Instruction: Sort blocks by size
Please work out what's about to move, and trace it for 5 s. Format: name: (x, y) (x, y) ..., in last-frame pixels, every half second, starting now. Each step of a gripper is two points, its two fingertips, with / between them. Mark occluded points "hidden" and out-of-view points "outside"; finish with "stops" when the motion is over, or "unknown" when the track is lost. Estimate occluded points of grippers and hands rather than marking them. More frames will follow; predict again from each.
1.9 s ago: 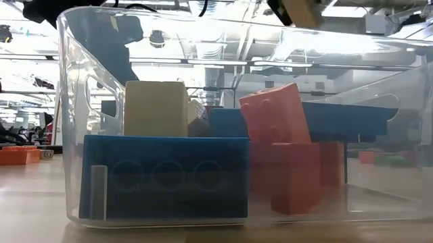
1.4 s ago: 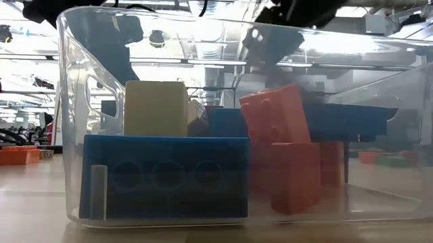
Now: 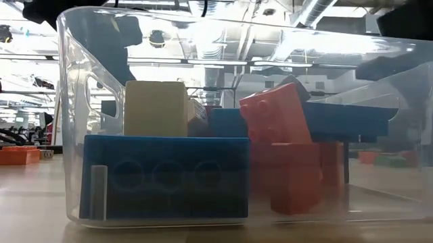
robot's left gripper: (145, 98)/(146, 94) (145, 99)/(146, 95) (144, 100)/(145, 96) (158, 85)/(160, 84) (169, 77)/(174, 77) (157, 96)/(162, 97) (132, 129)/(142, 132) (97, 127)/(108, 132) (65, 136)/(84, 139) (72, 147)/(90, 149) (103, 142)/(111, 142)
robot's right gripper: outside/(432, 127) outside/(425, 155) outside (332, 129)/(317, 124) (231, 111)/(232, 110) (222, 127)/(224, 125) (227, 60)/(232, 62) (252, 44)/(256, 48) (253, 35)/(257, 39) (250, 29)/(254, 33) (255, 39)/(259, 43)

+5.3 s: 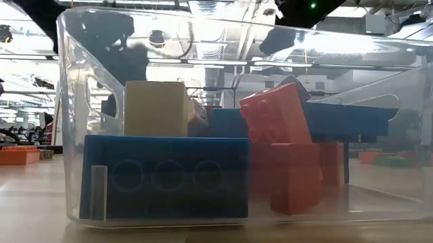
large red brick: hidden hidden (162, 37) (150, 42) stops
robot's left gripper: (157, 109)/(161, 103) (188, 37)/(185, 18) (193, 50)/outside (214, 66)/(203, 49) (212, 90)/(200, 82) (209, 103)/(199, 98) (204, 107)/(195, 103) (205, 107)/(196, 102) (234, 61)/(233, 70) (228, 32)/(232, 46) outside/(246, 13)
robot's right gripper: (260, 51)/(265, 54) (279, 88)/(283, 89) (321, 60)/(325, 64) (415, 95)/(403, 98) outside outside outside outside (317, 69)/(318, 74) (249, 7)/(251, 17) (242, 1)/(243, 11)

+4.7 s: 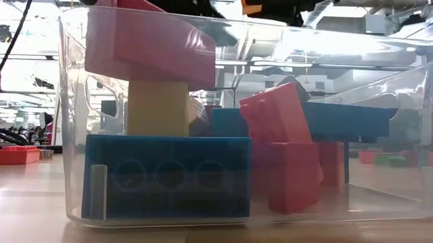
small yellow block: (252, 4) (248, 2) (246, 0) hidden (168, 4) hidden hidden hidden hidden hidden hidden
robot's left gripper: (230, 23)/(236, 37) outside/(247, 8) outside/(255, 2) outside (232, 75)/(233, 81) (198, 113)/(200, 115) (197, 116)/(201, 118) (203, 98)/(205, 98) (199, 99)/(200, 102) stops
robot's right gripper: (247, 6)/(248, 16) outside/(243, 9) outside/(242, 5) outside/(242, 3) (290, 37)/(290, 51) (304, 68)/(305, 77) (407, 95)/(388, 106) outside outside outside outside

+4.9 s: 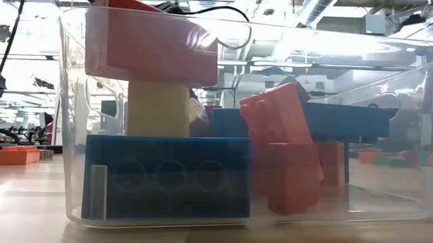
large red brick: (150, 43) (150, 43) (150, 43) (150, 43) (150, 43) (150, 43) (150, 43) (150, 43) (152, 51) stops
small tan block: hidden (308, 72) (250, 36) (248, 33) (247, 32) (246, 31) (243, 36) hidden hidden hidden hidden
robot's left gripper: (198, 101)/(200, 103) (215, 87)/(208, 96) (238, 45)/(236, 59) (250, 17)/(244, 36) (252, 13)/(246, 32) (254, 17)/(250, 30) (253, 24)/(250, 33) (214, 92)/(214, 96) (198, 123)/(201, 126) (210, 107)/(214, 110) (209, 106)/(213, 110)
robot's right gripper: outside (359, 101)/(348, 103) (246, 33)/(245, 44) (244, 26)/(241, 40) (244, 24)/(240, 38) (242, 23)/(239, 38) (253, 22)/(249, 42) (293, 63)/(290, 78) (330, 93)/(328, 100) (330, 131)/(341, 128) (326, 153)/(338, 150)

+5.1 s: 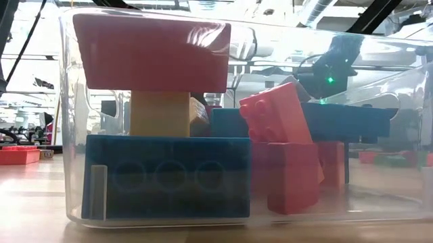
large red brick: (153, 53) (153, 53) (154, 53) (154, 54) (155, 54) (155, 54) (155, 54) (156, 55) (157, 56) (161, 60) (173, 91)
robot's left gripper: (208, 108)/(211, 112) (205, 110)/(207, 115) (203, 112)/(205, 117) (203, 113)/(205, 117) (202, 113)/(204, 117) (199, 116)/(200, 120) (197, 118)/(198, 122) (196, 118)/(197, 123) (194, 120)/(195, 124) (192, 121)/(193, 126) (183, 127)/(182, 131)
robot's right gripper: (324, 154)/(337, 151) (323, 142)/(336, 140) (325, 148)/(330, 143) (333, 150)/(335, 147) (333, 155)/(332, 152) (333, 159)/(332, 157) (325, 150)/(327, 148) (307, 148)/(321, 145) (310, 154)/(322, 151) (310, 158)/(319, 155) (305, 154)/(309, 154)

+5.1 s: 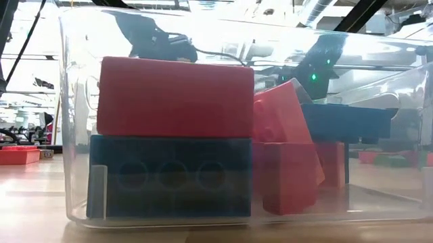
robot's left gripper: (180, 128)/(179, 132) (195, 96)/(196, 99) (188, 94)/(190, 95) (161, 98)/(161, 98) (157, 103)/(158, 107) (170, 86)/(168, 83) (173, 86)/(172, 78) (172, 85)/(172, 78) (171, 88)/(170, 81) (168, 93)/(167, 87) (167, 94)/(166, 88)
robot's right gripper: (301, 151)/(305, 151) (258, 108)/(261, 109) (216, 89)/(219, 90) (204, 83)/(209, 86) (206, 83)/(211, 87) (272, 125)/(269, 126) (361, 130)/(360, 128) (379, 138)/(389, 134) (378, 148)/(390, 144) (376, 163)/(389, 159) (366, 159)/(372, 158)

